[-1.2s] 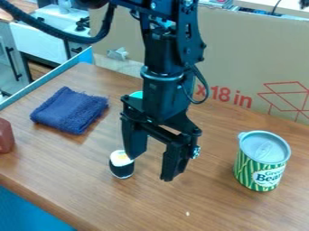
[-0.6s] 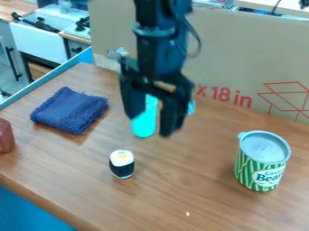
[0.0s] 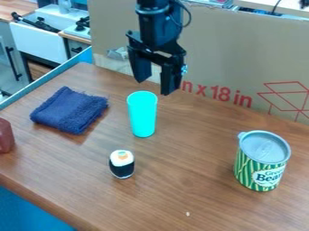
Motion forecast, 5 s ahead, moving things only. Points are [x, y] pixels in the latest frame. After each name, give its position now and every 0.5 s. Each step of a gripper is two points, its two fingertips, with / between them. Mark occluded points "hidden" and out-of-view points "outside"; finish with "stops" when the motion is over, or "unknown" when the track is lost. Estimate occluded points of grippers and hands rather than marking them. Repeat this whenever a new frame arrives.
turquoise plastic cup: [142, 114] [142, 114] [142, 114] [142, 114] [139, 110] [148, 111] [172, 148] [192, 191] [203, 209] [212, 223] [213, 223]
black robot gripper: [143, 80]/[167, 93] [143, 91]/[166, 105] [139, 105]/[160, 120] [141, 114]/[158, 125] [144, 113]/[151, 117] [156, 115]/[161, 118] [180, 155]/[186, 158] outside outside outside [168, 142]/[201, 175]

